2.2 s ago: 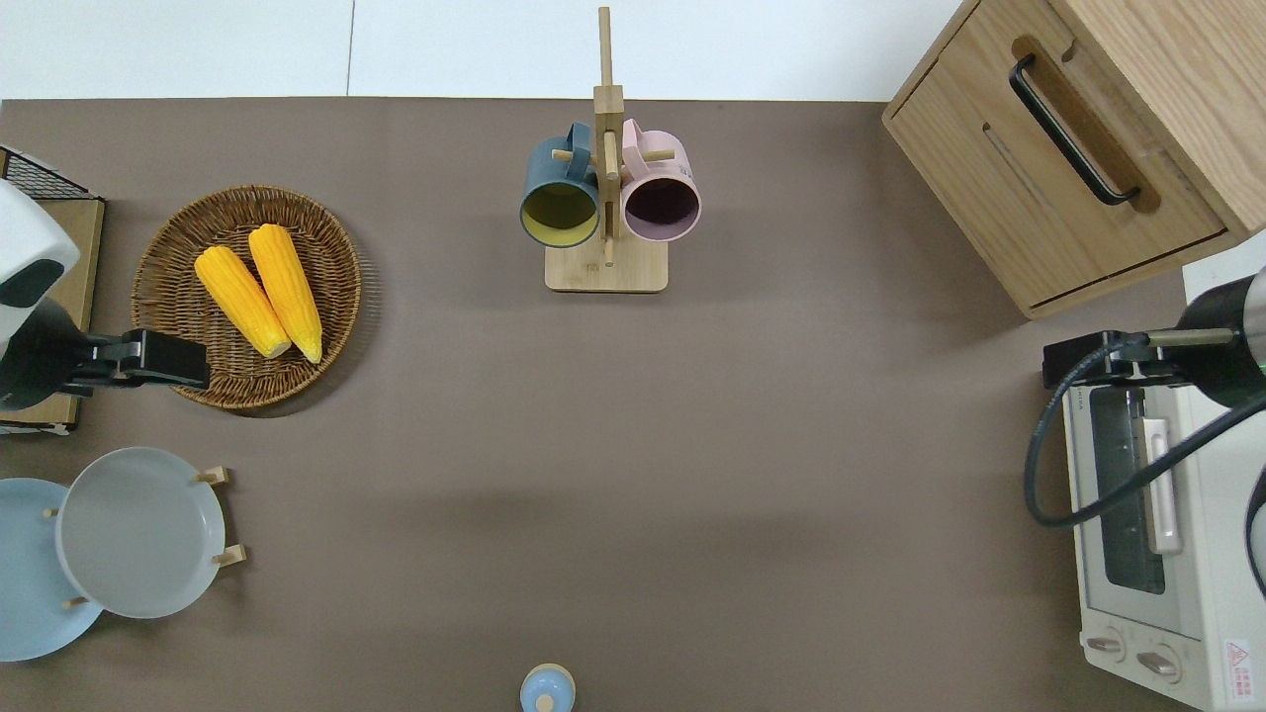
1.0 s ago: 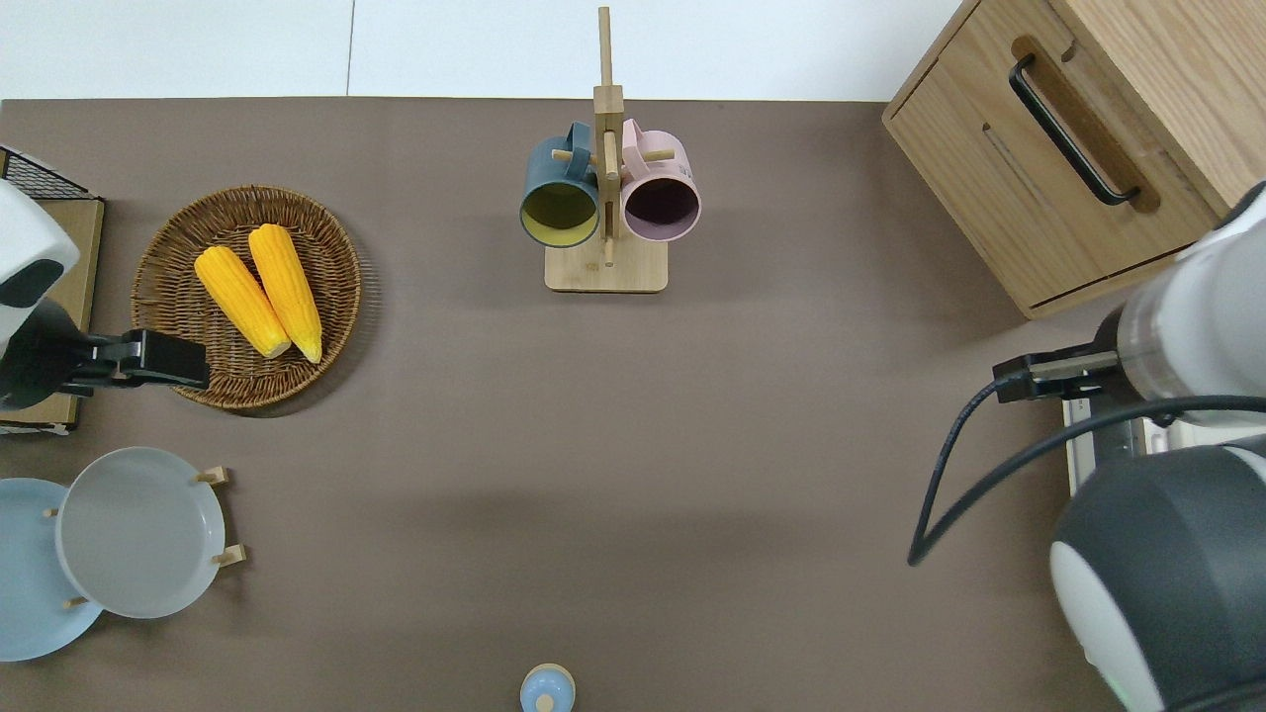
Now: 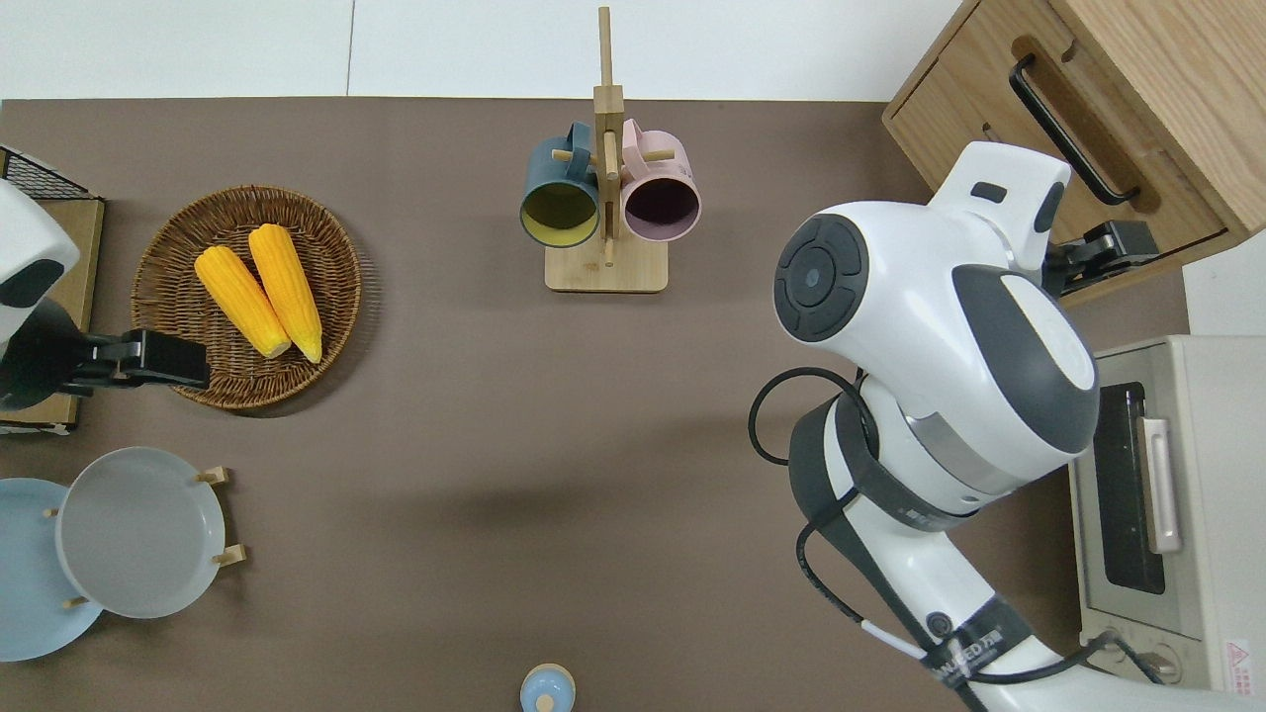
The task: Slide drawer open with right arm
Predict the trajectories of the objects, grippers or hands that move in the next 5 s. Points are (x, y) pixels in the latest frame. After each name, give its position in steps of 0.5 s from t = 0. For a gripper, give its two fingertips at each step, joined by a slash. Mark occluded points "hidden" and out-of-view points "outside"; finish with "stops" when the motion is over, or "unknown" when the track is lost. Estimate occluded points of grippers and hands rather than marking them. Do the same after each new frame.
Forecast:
right gripper: (1151, 231)/(1153, 251) (1119, 218)/(1121, 237) (1112, 192)/(1114, 210) (1109, 159)/(1113, 175) (1110, 136)/(1114, 150) (1117, 123)/(1121, 136) (1127, 113)/(1130, 127) (1135, 108)/(1139, 123) (1131, 114)/(1135, 128) (1119, 123)/(1123, 136) (1095, 138)/(1099, 152)

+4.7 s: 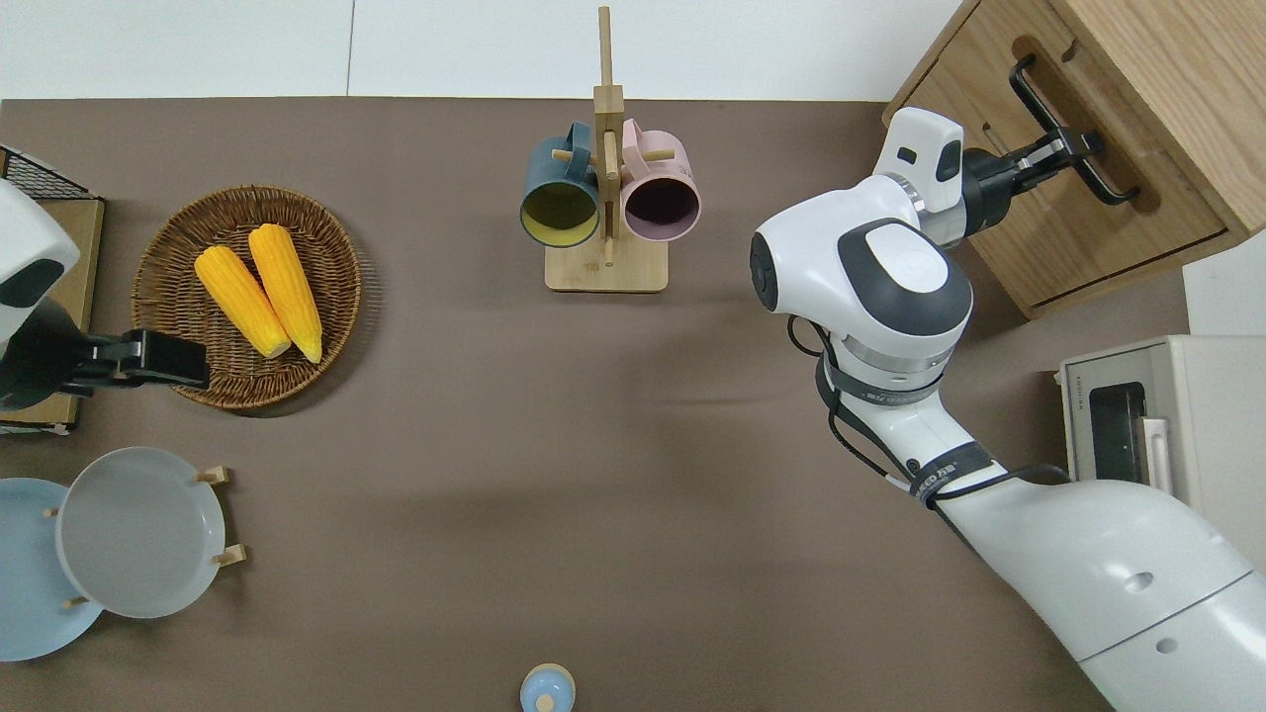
wooden drawer with black handle: (1193, 65) (1185, 70) (1167, 81) (1142, 98) (1116, 117) (1090, 135) (1060, 157) (1041, 174) (1028, 188) (1015, 201) (1008, 206)
small green carton: hidden hidden (1122, 138) (1106, 150) (1079, 168) (1052, 187) (1024, 206) (1005, 223) (992, 238) (979, 254) (972, 259)
right gripper: (1098, 136)/(1102, 150) (1092, 139)/(1096, 153) (1071, 154)/(1075, 168) (1043, 175)/(1047, 188) (1014, 195)/(1018, 209) (985, 216)/(989, 230) (954, 240)/(958, 254) (934, 260)/(937, 274) (920, 278)/(924, 292) (907, 297)/(910, 310) (910, 305)/(913, 320)

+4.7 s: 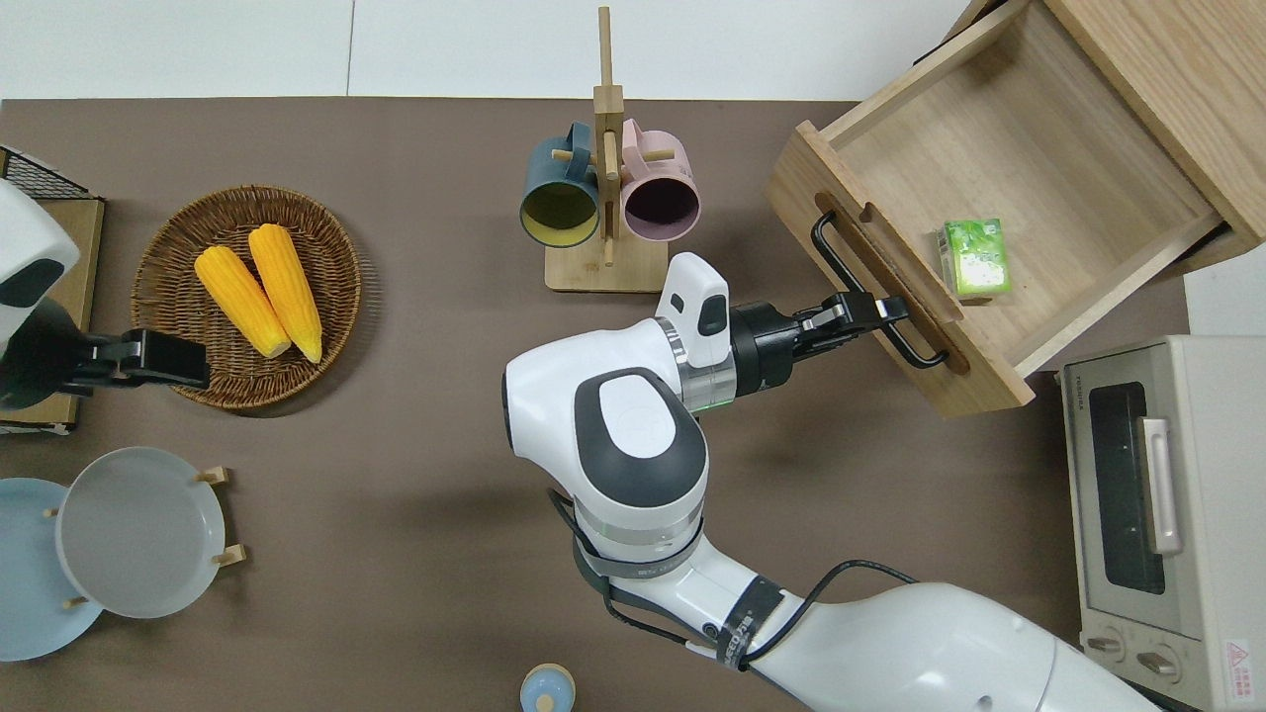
right gripper: (902, 303)/(906, 316) (913, 306)/(917, 321) (925, 310)/(929, 326) (937, 312)/(940, 330) (951, 311)/(955, 331) (1022, 302)/(1026, 326) (1062, 316)/(1066, 341) (1044, 355)/(1048, 379) (1056, 367)/(1059, 391) (1070, 376)/(1073, 400) (1084, 386)/(1086, 409)

